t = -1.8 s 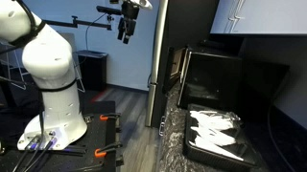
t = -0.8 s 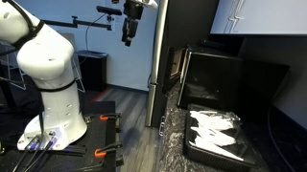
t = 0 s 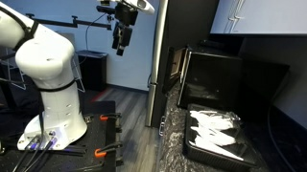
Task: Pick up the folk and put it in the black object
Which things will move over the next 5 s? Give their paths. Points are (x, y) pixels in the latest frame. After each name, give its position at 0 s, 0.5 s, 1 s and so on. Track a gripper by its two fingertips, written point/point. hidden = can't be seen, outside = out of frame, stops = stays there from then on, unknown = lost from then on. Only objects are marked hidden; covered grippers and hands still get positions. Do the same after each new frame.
gripper: (120, 55)/(115, 49) (120, 55)/(115, 49) (118, 65)/(113, 56) (115, 86)/(116, 76) (115, 93)/(120, 82) (120, 101)/(125, 88) (125, 142)/(130, 115) (125, 165)/(130, 133) (131, 167)/(127, 135) outside/(131, 151) outside/(133, 168)

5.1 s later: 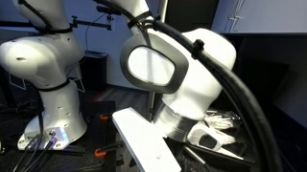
gripper: outside/(134, 168) outside outside outside outside outside outside outside outside stops

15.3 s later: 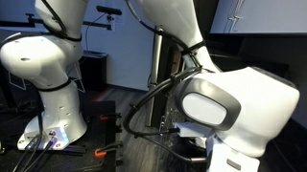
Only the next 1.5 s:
gripper: outside outside outside/(181, 159) (153, 158)/(168, 136)

